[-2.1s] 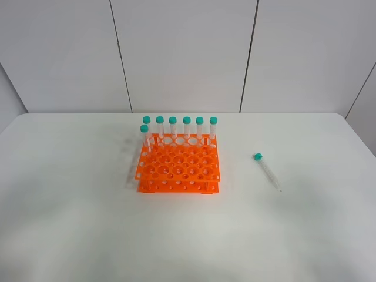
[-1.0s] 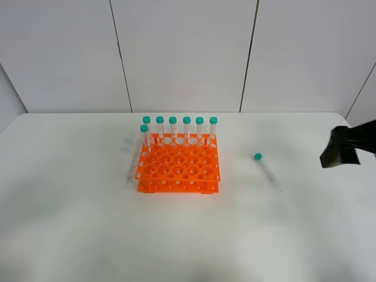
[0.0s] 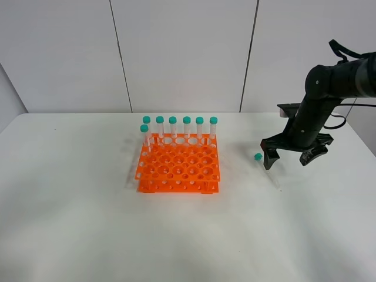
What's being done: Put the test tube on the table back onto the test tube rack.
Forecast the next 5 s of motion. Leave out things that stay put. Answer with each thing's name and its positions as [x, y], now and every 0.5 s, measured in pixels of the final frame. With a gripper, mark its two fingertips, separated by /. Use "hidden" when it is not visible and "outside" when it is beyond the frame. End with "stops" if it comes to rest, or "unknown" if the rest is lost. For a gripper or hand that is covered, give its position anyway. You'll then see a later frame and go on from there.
clear test tube with green cap: [268, 171] [268, 171] [268, 171] [268, 171] [267, 169] [256, 162] [234, 150] [215, 138] [208, 130] [207, 127] [206, 127]
left gripper: outside outside outside outside outside outside outside outside outside [98, 103]/[67, 119] [153, 96]/[128, 118]
right gripper: [267, 169]/[304, 165] [258, 174]/[293, 171] [256, 181]/[288, 177] [263, 181]/[281, 179] [268, 180]/[278, 178] [260, 175]/[267, 174] [240, 165]/[248, 166] [221, 155]/[230, 158] [213, 148]/[223, 152] [211, 144]/[221, 148] [211, 144]/[220, 148]

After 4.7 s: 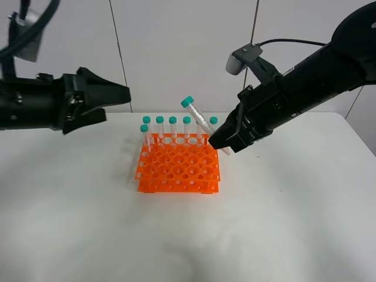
left gripper: [130, 95]/[106, 116] [166, 97]/[141, 118] [199, 98]/[173, 119] [205, 92]/[181, 113] [210, 100]/[189, 117] [206, 101]/[187, 115] [201, 104]/[190, 112] stops
right gripper: [211, 143]/[220, 147] [210, 145]/[220, 148] [210, 146]/[219, 149] [210, 145]/[219, 149] [210, 144]/[219, 147] [210, 144]/[219, 147] [210, 144]/[219, 147] [203, 148]/[232, 151] [246, 124]/[288, 113] outside outside

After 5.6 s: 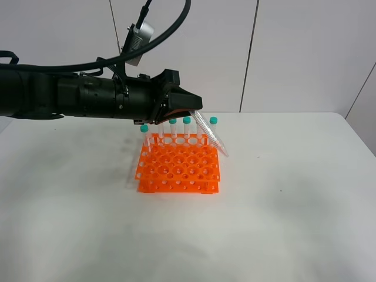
clear test tube with green cap: [207, 129] [186, 118] [165, 107] [152, 112] [155, 119] [166, 126] [167, 132] [161, 136] [161, 139] [161, 141] [162, 142]
left gripper: [201, 103]/[192, 112] [183, 92]/[172, 99] [165, 81]/[153, 86] [156, 89]/[147, 86] [162, 101]/[155, 91] [173, 110]/[166, 97] [176, 117]/[167, 105] [174, 122]/[164, 112] [174, 126]/[165, 115] [175, 130]/[166, 118] [176, 132]/[166, 120]

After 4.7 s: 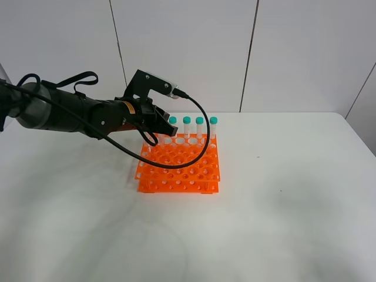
left gripper: [176, 132]/[166, 119] [176, 134]/[166, 122] [174, 137]/[165, 125] [173, 139]/[164, 127] [173, 141]/[164, 128] [173, 142]/[164, 130] [173, 139]/[166, 127] [173, 134]/[168, 122] [172, 128]/[170, 116] [152, 127]/[147, 118] [114, 138]/[93, 135]

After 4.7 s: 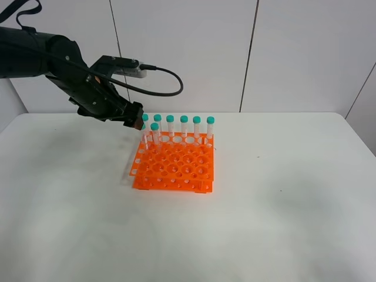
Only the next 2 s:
left gripper: [140, 127]/[133, 120] [93, 146]/[61, 147] [48, 185]/[11, 189] [22, 227]/[0, 230] outside

